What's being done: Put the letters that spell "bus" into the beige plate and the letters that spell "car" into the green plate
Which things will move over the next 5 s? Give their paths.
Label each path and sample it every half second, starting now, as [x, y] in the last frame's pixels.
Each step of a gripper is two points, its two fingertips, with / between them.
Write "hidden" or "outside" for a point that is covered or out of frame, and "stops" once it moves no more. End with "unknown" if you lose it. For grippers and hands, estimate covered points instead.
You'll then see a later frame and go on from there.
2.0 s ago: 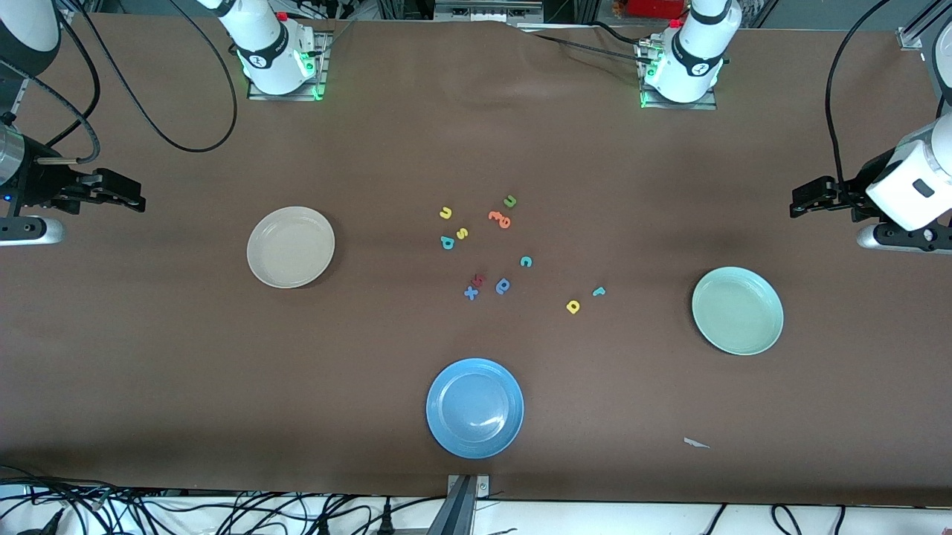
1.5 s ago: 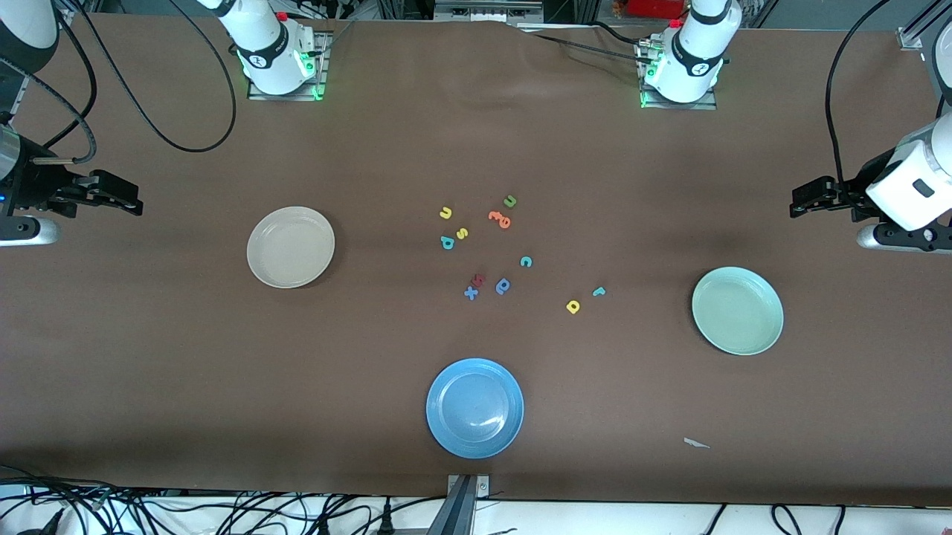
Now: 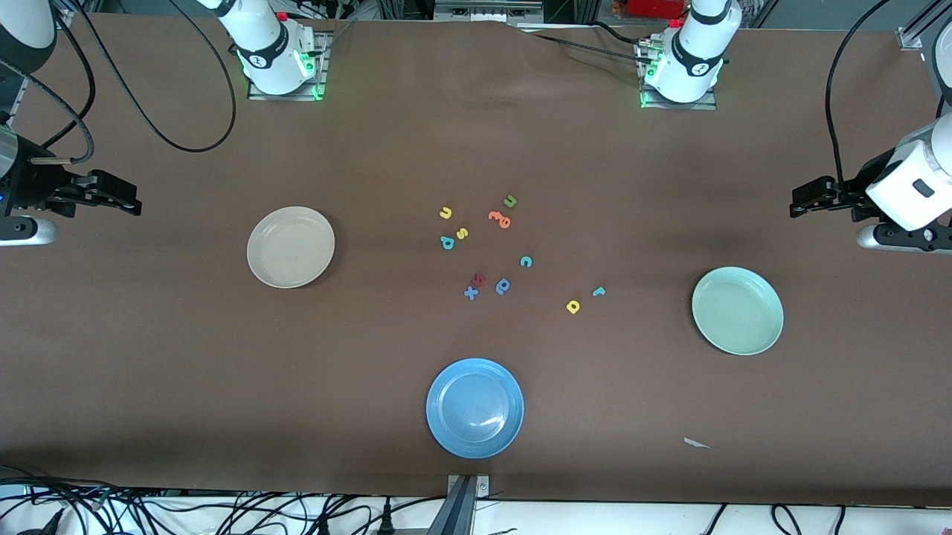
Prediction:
robot's left gripper: [794, 211]/[851, 215] [794, 211]/[851, 215] [794, 211]/[851, 215] [794, 211]/[851, 215] [793, 211]/[851, 215] [793, 211]/[849, 215] [792, 211]/[849, 215] [784, 212]/[841, 217] [671, 229]/[720, 238] [569, 248]/[613, 252] [516, 256]/[557, 254]

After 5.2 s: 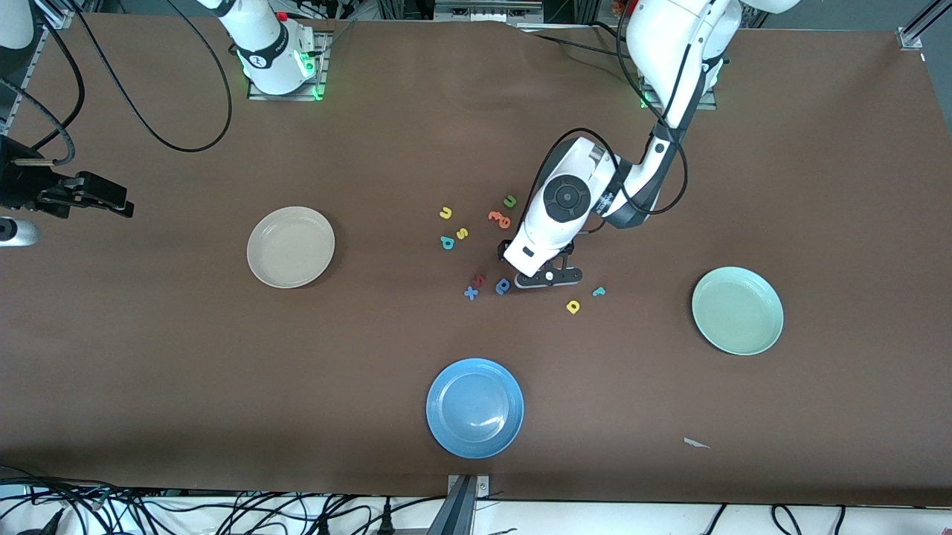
robot's left gripper: [510, 258]/[549, 255] [505, 254]/[541, 251] [509, 259]/[541, 256] [513, 259]/[536, 257] [513, 258]/[530, 257] [517, 259]/[529, 258] [518, 260]/[529, 258] [546, 268]/[558, 268] [632, 284]/[644, 286] [721, 290]/[732, 295] [738, 295]/[751, 301]
robot's right gripper: [71, 212]/[129, 212] [68, 211]/[126, 211] [90, 199]/[147, 197] [144, 222]/[197, 216] [257, 225]/[306, 222] [336, 213]/[380, 214] [364, 199]/[405, 201] [398, 199]/[437, 203] [415, 209]/[452, 212] [421, 210]/[458, 213] [422, 212]/[458, 214]

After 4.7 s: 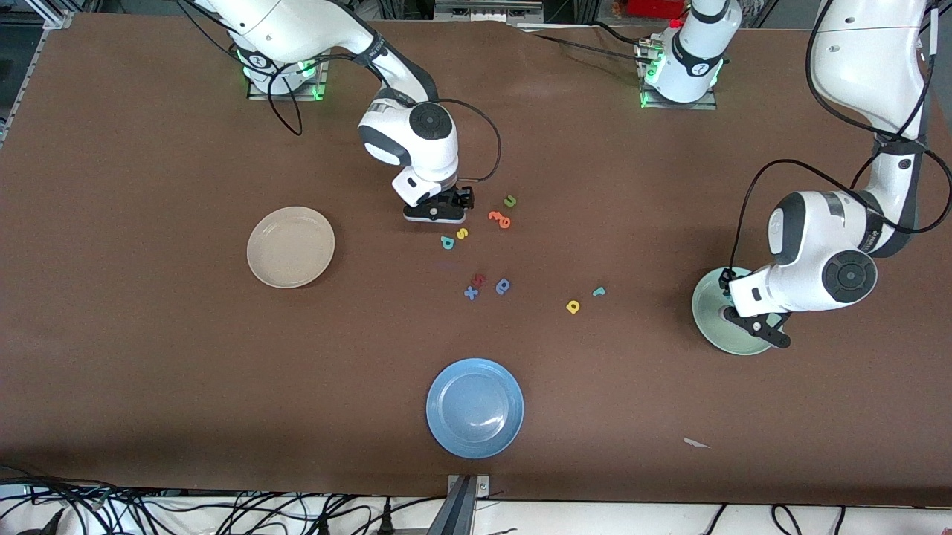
robot's left gripper: [728, 292]/[739, 298] [741, 292]/[762, 302] [669, 289]/[710, 296] [594, 275]/[632, 272] [586, 287]/[620, 280] [582, 286]/[609, 280] [585, 292]/[608, 287] [587, 293]/[606, 288] [590, 293]/[603, 289] [591, 293]/[603, 290] [628, 297]/[640, 297]
robot's right gripper: [422, 211]/[458, 213] [423, 213]/[455, 215] [432, 217]/[451, 218] [436, 217]/[448, 218] [433, 221]/[445, 221] [382, 225]/[395, 224] [317, 233]/[330, 230] [288, 239]/[301, 236] [279, 241]/[311, 232] [296, 237]/[329, 229] [363, 227]/[395, 224]

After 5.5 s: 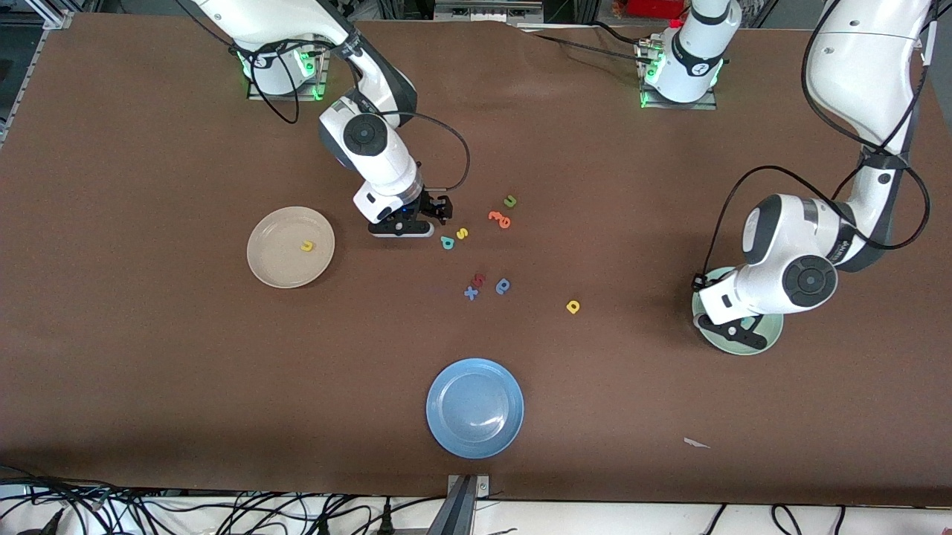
robot's left gripper: [705, 292]/[718, 297] [727, 291]/[745, 301] [678, 289]/[719, 298] [603, 297]/[643, 290] [564, 306]/[600, 293] [553, 312]/[584, 298] [556, 310]/[580, 300] [559, 311]/[576, 303] [561, 311]/[575, 305] [564, 311]/[575, 307] [628, 300]/[640, 300]
robot's right gripper: [410, 223]/[442, 223] [428, 228]/[458, 230] [428, 236]/[458, 237] [422, 241]/[452, 242] stops

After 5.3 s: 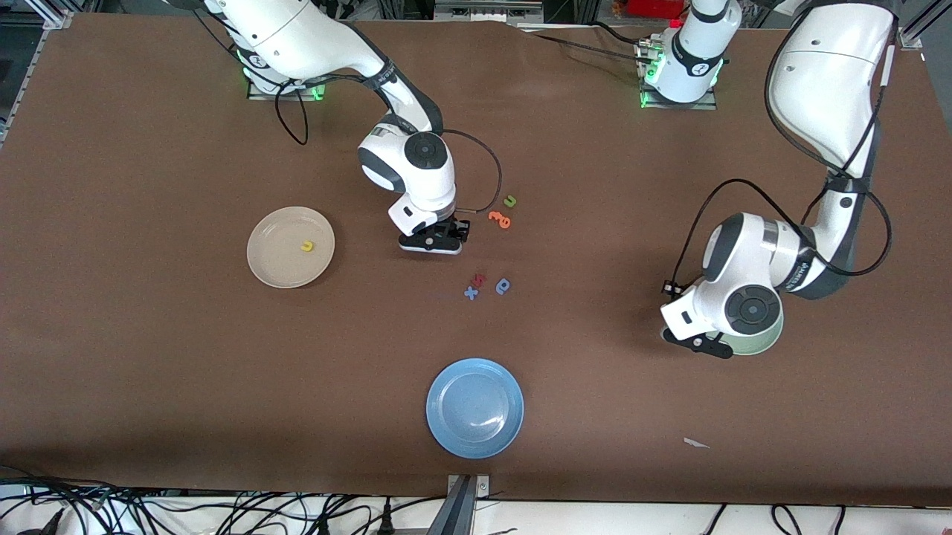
robot's left gripper: [681, 291]/[694, 295] [734, 289]/[745, 299] [718, 286]/[747, 307] [697, 297]/[739, 298] [729, 291]/[776, 288] [772, 252]/[826, 254] [788, 215]/[847, 218] stops
robot's right gripper: [432, 243]/[448, 245] [425, 242]/[454, 244] [434, 244]/[449, 245] [430, 249]/[441, 250] [369, 257]/[382, 257] [306, 247]/[319, 245] [285, 244]/[320, 238] [325, 239]/[359, 235] [399, 226]/[432, 225] [430, 238]/[463, 240] [442, 239]/[473, 242]

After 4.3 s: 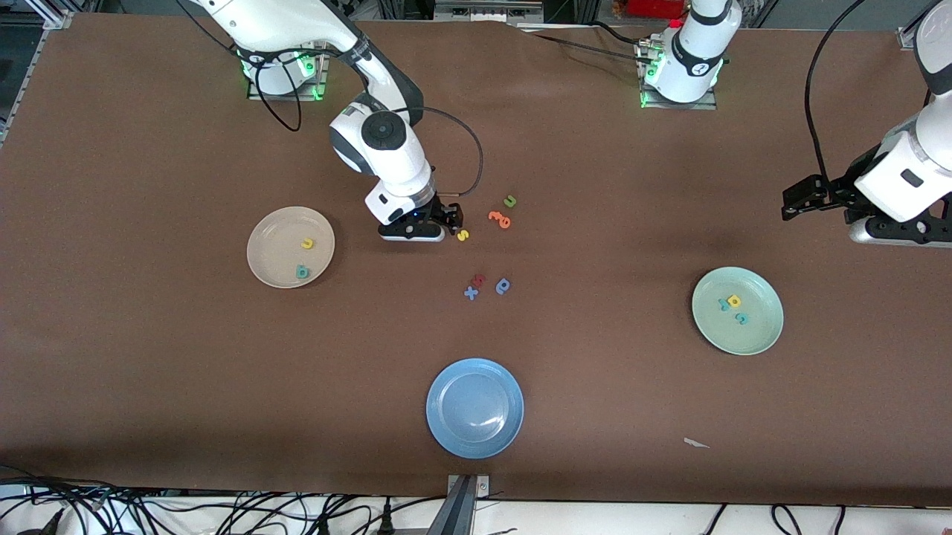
yellow letter u: [463, 235] hidden hidden hidden hidden hidden hidden [440, 244] stops
robot's right gripper: [419, 232]/[452, 233] [441, 240]/[473, 243] [444, 237]/[475, 240] [451, 237]/[473, 239] [456, 238]/[469, 239] [415, 247]/[421, 248] [400, 238]/[411, 238] [416, 229]/[450, 228] [417, 235]/[455, 233] [417, 242]/[452, 237] [428, 245]/[452, 241]

